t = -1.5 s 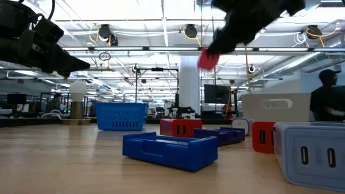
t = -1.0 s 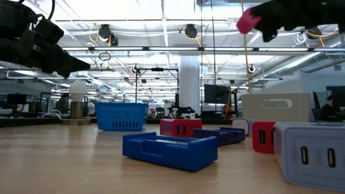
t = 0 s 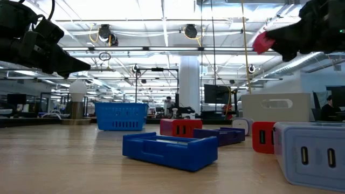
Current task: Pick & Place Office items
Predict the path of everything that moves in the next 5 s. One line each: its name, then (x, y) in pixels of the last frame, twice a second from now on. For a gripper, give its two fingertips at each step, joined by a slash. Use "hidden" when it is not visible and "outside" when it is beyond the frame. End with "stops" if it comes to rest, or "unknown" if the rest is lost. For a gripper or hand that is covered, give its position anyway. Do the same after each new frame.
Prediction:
robot's left gripper: (91, 68)/(90, 67) (91, 68)/(90, 68) (91, 68)/(90, 68) (91, 68)/(90, 68) (91, 68)/(90, 68) (91, 68)/(90, 68) (91, 68)/(90, 68) (91, 68)/(90, 68) (92, 74)/(92, 73) (131, 83)/(130, 82) (198, 75)/(193, 75)
robot's right gripper: (268, 38)/(263, 44) (256, 78)/(258, 79) (257, 111)/(260, 111) (258, 122)/(262, 120) (246, 88)/(249, 90) (257, 50)/(257, 51) (266, 46)/(265, 46) (266, 48)/(266, 48) (262, 65)/(262, 65) (262, 64)/(262, 64) (263, 67)/(263, 67)

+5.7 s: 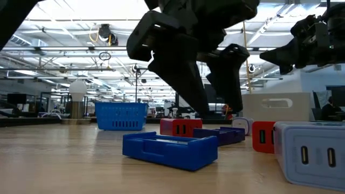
dark purple plastic case: (219, 136) (219, 136) (219, 136) (214, 134) (209, 131) (205, 129) (206, 129) (208, 126) (211, 117) (211, 117) (207, 94)
red dual-port charger: (181, 128) (181, 128) (181, 128) (177, 128) (172, 127) (169, 127) stops
robot's left gripper: (242, 109)/(209, 115) (248, 116)/(219, 118) (241, 124)/(212, 126) (234, 135)/(208, 135) (209, 132)/(199, 132) (212, 120)/(202, 123) (218, 116)/(203, 125) (221, 115)/(203, 126) (221, 126)/(199, 136) (220, 127)/(210, 133) (212, 119)/(211, 120)
robot's right gripper: (263, 71)/(263, 71) (262, 77)/(262, 77) (261, 79)/(261, 79) (261, 80)/(261, 80) (261, 80)/(261, 80) (262, 80)/(262, 80) (262, 81)/(262, 81) (263, 81)/(263, 81) (263, 81)/(263, 81) (263, 84)/(263, 84) (262, 86)/(262, 86)

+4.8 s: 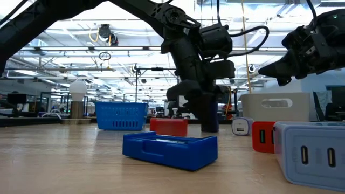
dark purple plastic case: (210, 117) (197, 66) (148, 7) (109, 13) (99, 29) (110, 39) (128, 79) (131, 110) hidden hidden hidden
robot's left gripper: (216, 129)/(215, 130) (210, 68)/(208, 68) (159, 5)/(157, 4) (120, 12)/(118, 11) (103, 24)/(102, 22) (112, 38)/(112, 37) (140, 89)/(140, 88) (136, 121)/(136, 122) (137, 123)/(137, 124) (134, 90)/(134, 90) (112, 40)/(111, 38)

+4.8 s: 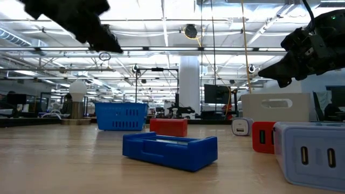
lavender and white charger: (243, 127) (243, 127) (243, 127) (243, 127) (243, 127) (243, 127) (243, 127) (246, 127) (248, 127) (249, 120) (254, 86)
robot's left gripper: (125, 52)/(122, 48) (102, 31)/(102, 31) (101, 49)/(101, 49) (98, 62)/(98, 61) (98, 65)/(97, 65) (97, 66)/(97, 66) (96, 72)/(96, 72) stops
robot's right gripper: (262, 90)/(262, 90) (262, 91)/(262, 91) (262, 90)/(262, 90) (262, 90)/(262, 90) (259, 88)/(259, 88) (240, 77)/(238, 80) (237, 84)/(220, 89) (250, 123)/(228, 122) (246, 131)/(230, 128) (243, 133)/(233, 131) (236, 52)/(228, 56)

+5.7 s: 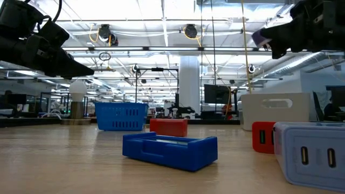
lavender and white charger: (262, 38) (265, 40) (254, 54) hidden hidden hidden hidden hidden hidden hidden hidden
robot's right gripper: (262, 36)/(257, 40) (264, 44)/(260, 48) (251, 54)/(251, 56) (247, 101)/(249, 100) (249, 118)/(251, 117) (247, 115)/(251, 113) (247, 67)/(246, 74) (260, 38)/(260, 39) (264, 50)/(264, 50) (263, 59)/(263, 59) (263, 61)/(262, 61)

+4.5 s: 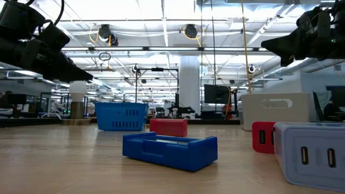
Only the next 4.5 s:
red dual-port charger: (169, 127) (169, 127) (169, 127) (169, 127) (169, 127) (169, 127) (169, 127) (169, 127) (169, 127) (174, 99)
robot's left gripper: (94, 78)/(93, 78) (95, 78)/(94, 78) (96, 78)/(95, 78) (103, 40)/(103, 40) (142, 44)/(142, 43) (170, 44)/(170, 43) (166, 95)/(166, 95) (182, 114)/(174, 117) (180, 133)/(175, 136) (184, 115)/(180, 115)
robot's right gripper: (263, 59)/(263, 59) (263, 61)/(262, 61) (263, 62)/(262, 62) (263, 67)/(263, 67) (263, 67)/(263, 67) (263, 68)/(263, 68) (263, 67)/(263, 67) (263, 69)/(263, 69) stops

